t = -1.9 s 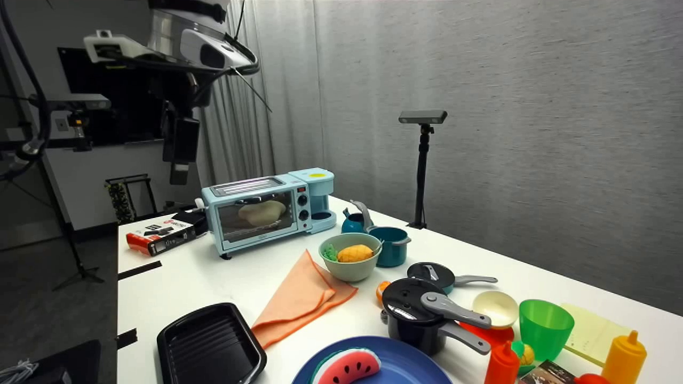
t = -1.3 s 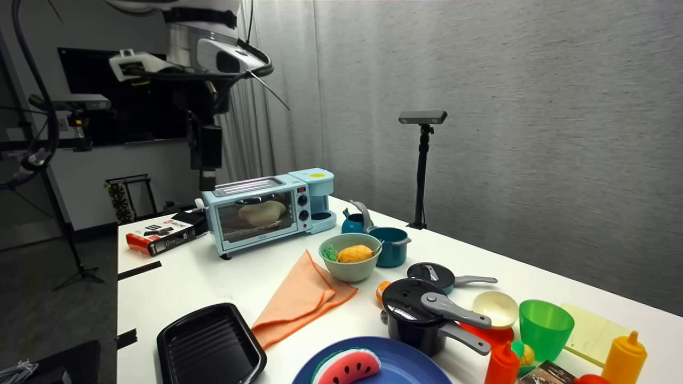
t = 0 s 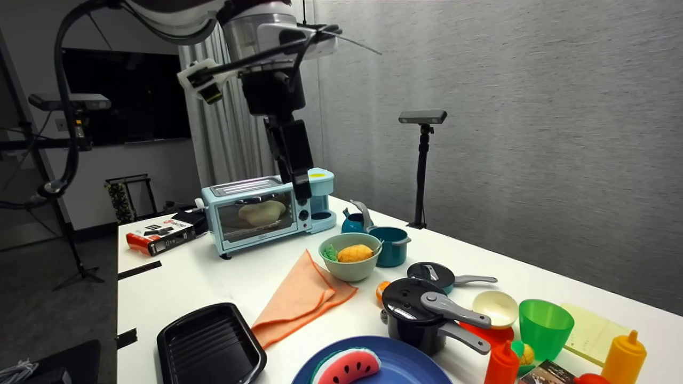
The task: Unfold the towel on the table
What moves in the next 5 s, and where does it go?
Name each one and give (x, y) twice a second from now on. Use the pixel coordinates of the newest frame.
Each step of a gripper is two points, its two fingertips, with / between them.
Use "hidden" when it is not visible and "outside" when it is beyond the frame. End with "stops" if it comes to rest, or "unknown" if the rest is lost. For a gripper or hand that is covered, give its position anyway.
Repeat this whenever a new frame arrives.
gripper: (305, 198)/(290, 183) (340, 229)/(339, 204) (403, 271)/(404, 240) (442, 297)/(443, 265) (445, 277)/(440, 248) (408, 255)/(397, 230) (367, 255)/(350, 233) (343, 272)/(319, 254) (339, 283)/(313, 268) (342, 293)/(315, 279) (335, 300)/(309, 285)

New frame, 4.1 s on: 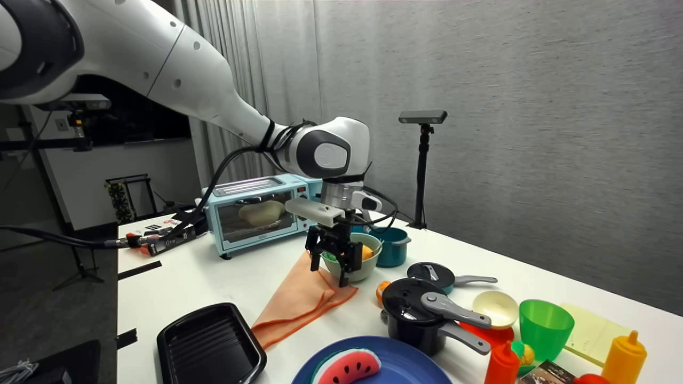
orange towel: (304, 297) (304, 297) (304, 297) (304, 297) (304, 297) (304, 298) (303, 298) (303, 294) (299, 289) (290, 282) (285, 287)
gripper: (342, 287)/(316, 272) (340, 294)/(314, 280) (335, 301)/(310, 286) (336, 298)/(315, 286) (324, 295)/(318, 291) (324, 289)/(323, 289) (324, 268)/(324, 268) (307, 248)/(307, 248) (283, 242)/(283, 242) (248, 225)/(248, 224) (249, 241)/(240, 235)

